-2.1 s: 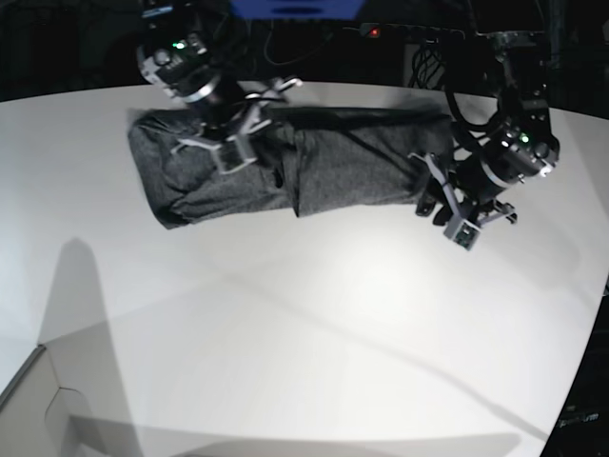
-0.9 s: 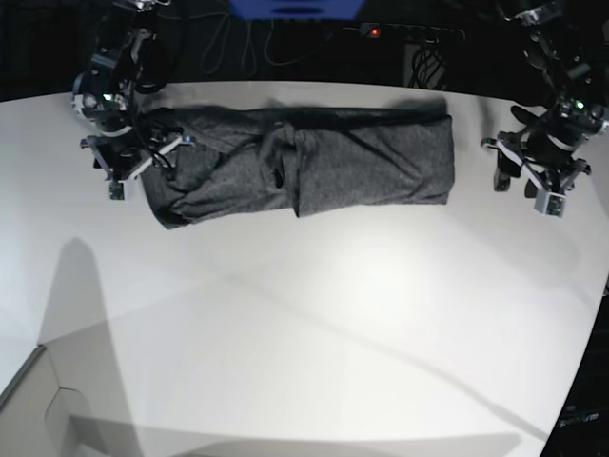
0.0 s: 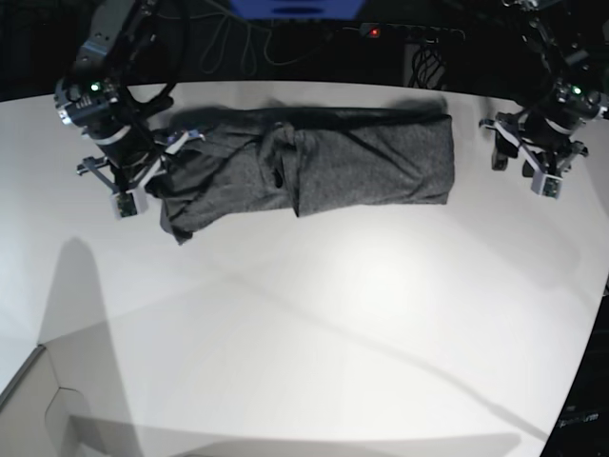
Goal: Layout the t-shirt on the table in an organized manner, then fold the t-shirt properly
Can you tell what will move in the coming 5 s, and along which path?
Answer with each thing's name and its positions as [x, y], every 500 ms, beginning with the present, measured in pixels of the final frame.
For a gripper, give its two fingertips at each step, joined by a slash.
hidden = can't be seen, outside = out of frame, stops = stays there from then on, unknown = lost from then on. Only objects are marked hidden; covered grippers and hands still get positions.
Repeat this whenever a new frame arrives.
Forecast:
dark grey t-shirt: [301, 164] [327, 160] [360, 162] [378, 161] [388, 160] [386, 159] [384, 159] [383, 159] [385, 159] [391, 158] [399, 159]
robot's left gripper: [520, 172]/[494, 165] [520, 166]/[493, 159] [515, 163]/[489, 156] [514, 168]/[488, 161] [504, 156]/[479, 150] [476, 159]/[476, 159] [475, 159]/[475, 159] [475, 160]/[475, 160] stops
robot's right gripper: [168, 188]/[165, 188] [252, 178]/[250, 179] [341, 195]/[338, 198] [397, 191]/[395, 193] [437, 174]/[434, 179] [439, 176]/[436, 181] [419, 189]/[396, 206] [408, 180]/[386, 194] [396, 188]/[396, 188] [473, 185]/[473, 186] [497, 207]/[496, 207]

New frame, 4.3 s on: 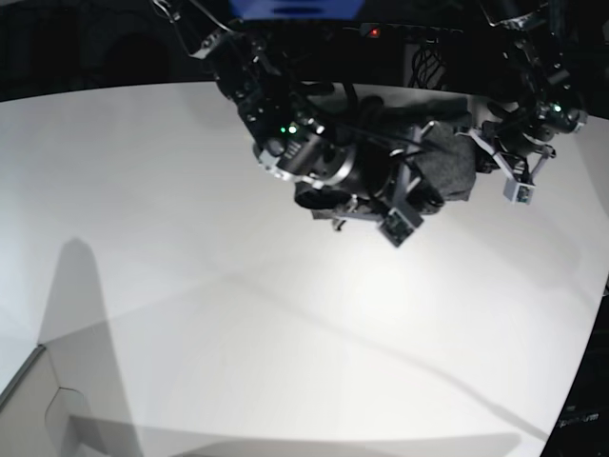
dark grey t-shirt: [388, 158] [396, 159] [404, 160] [407, 160] [398, 160] stops
robot's left gripper: [475, 164]/[474, 164] [475, 164]/[475, 164] [475, 164]/[475, 164] [475, 164]/[475, 164] [476, 164]/[476, 164] [481, 162]/[481, 162] [495, 149]/[495, 149] [475, 139]/[450, 132] [463, 131]/[440, 125] [454, 140]/[433, 137] [441, 144]/[421, 140]
robot's right gripper: [437, 202]/[436, 203] [498, 185]/[497, 185] [495, 215]/[494, 216] [504, 215]/[503, 215] [492, 194]/[489, 199] [497, 189]/[493, 194] [415, 189]/[395, 207] [307, 182]/[280, 197] [286, 161]/[260, 173] [287, 158]/[261, 171] [287, 154]/[261, 167]

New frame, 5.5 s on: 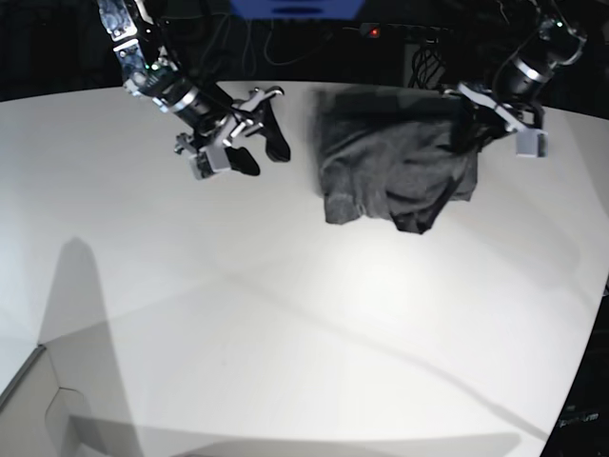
dark grey t-shirt: [396, 163] [436, 150] [453, 149] [465, 151] stops
robot's left gripper: [456, 149]/[454, 149] [508, 132]/[506, 132] [532, 141]/[531, 141] [535, 158]/[533, 159] [538, 160]/[537, 160] [557, 166]/[537, 172] [537, 224]/[506, 224] [542, 221]/[508, 214] [538, 210]/[504, 200] [541, 199]/[507, 190] [542, 200]/[509, 191]
robot's right gripper: [286, 156]/[260, 168] [289, 155]/[263, 168] [290, 155]/[264, 167] [291, 153]/[265, 165] [317, 144]/[291, 160] [324, 140]/[299, 156] [323, 130]/[297, 146] [318, 122]/[293, 138] [318, 124]/[293, 140] stops

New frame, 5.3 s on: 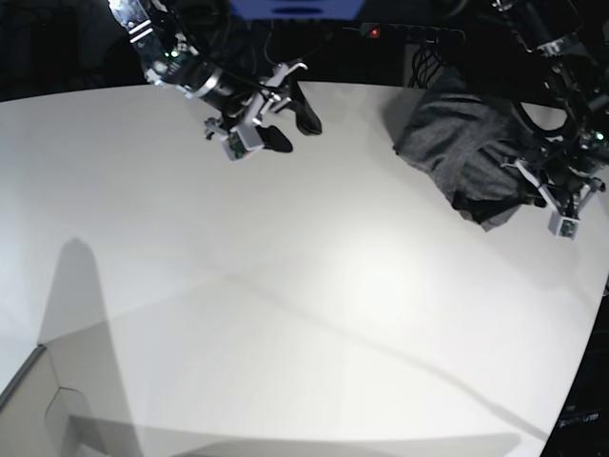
dark grey t-shirt: [468, 152] [470, 153] [474, 155] [471, 153] [470, 154] [470, 154] [470, 154] [470, 154] [471, 154] [483, 167] [492, 174]
robot's left gripper: [534, 201]/[518, 197] [528, 204]/[528, 204] [535, 209]/[535, 209] [523, 207]/[523, 207] [540, 227]/[540, 227] [520, 228]/[507, 225] [514, 216]/[484, 206] [507, 223]/[479, 214] [492, 221]/[492, 221] [526, 245]/[526, 245] [542, 251]/[541, 251]

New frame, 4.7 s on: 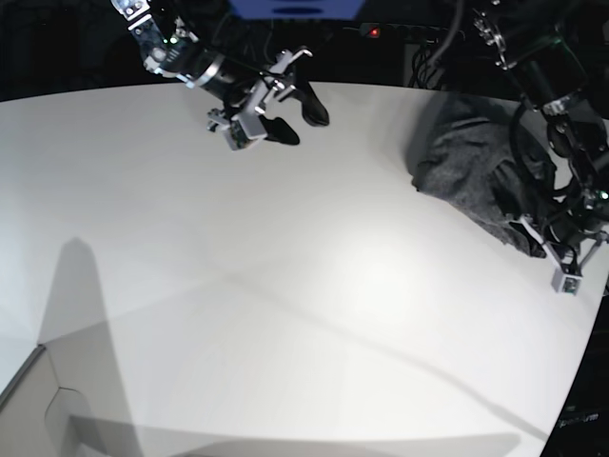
dark grey t-shirt: [488, 173] [493, 174] [494, 173] [498, 179] [498, 180] [497, 181] [495, 180] [491, 181] [463, 187] [395, 189] [354, 197]
robot's left gripper: [531, 250]/[530, 250] [546, 251]/[545, 251] [540, 239]/[539, 239] [538, 248]/[537, 248] [556, 255]/[532, 252] [596, 232]/[563, 232] [574, 212]/[542, 213] [558, 213]/[527, 213] [506, 234]/[501, 233] [409, 247]/[404, 243] [337, 268]/[334, 262]
robot's right gripper: [325, 118]/[300, 135] [325, 118]/[300, 135] [326, 118]/[301, 135] [326, 118]/[300, 135] [326, 118]/[300, 135] [326, 118]/[300, 135] [326, 113]/[301, 131] [323, 112]/[298, 130] [306, 110]/[281, 128] [227, 139]/[200, 150] [219, 140]/[192, 149]

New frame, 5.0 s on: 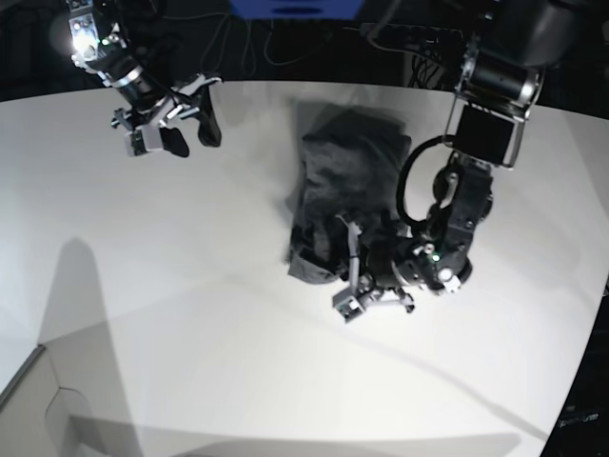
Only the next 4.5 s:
dark grey t-shirt: [351, 197] [347, 198] [348, 206] [349, 213] [350, 221] stops
robot's left gripper: [338, 267]/[334, 262] [334, 268]/[330, 262] [379, 334]/[352, 307] [383, 331]/[354, 306] [366, 326]/[340, 303] [426, 357]/[392, 336] outside [547, 27]/[547, 27] [431, 26]/[431, 26] [398, 12]/[398, 12]
robot's right gripper: [219, 140]/[192, 150] [219, 141]/[192, 150] [219, 141]/[192, 150] [225, 137]/[198, 147] [234, 122]/[208, 132] [206, 126]/[179, 134] [89, 121]/[88, 121] [114, 45]/[114, 45] [172, 16]/[172, 15] outside

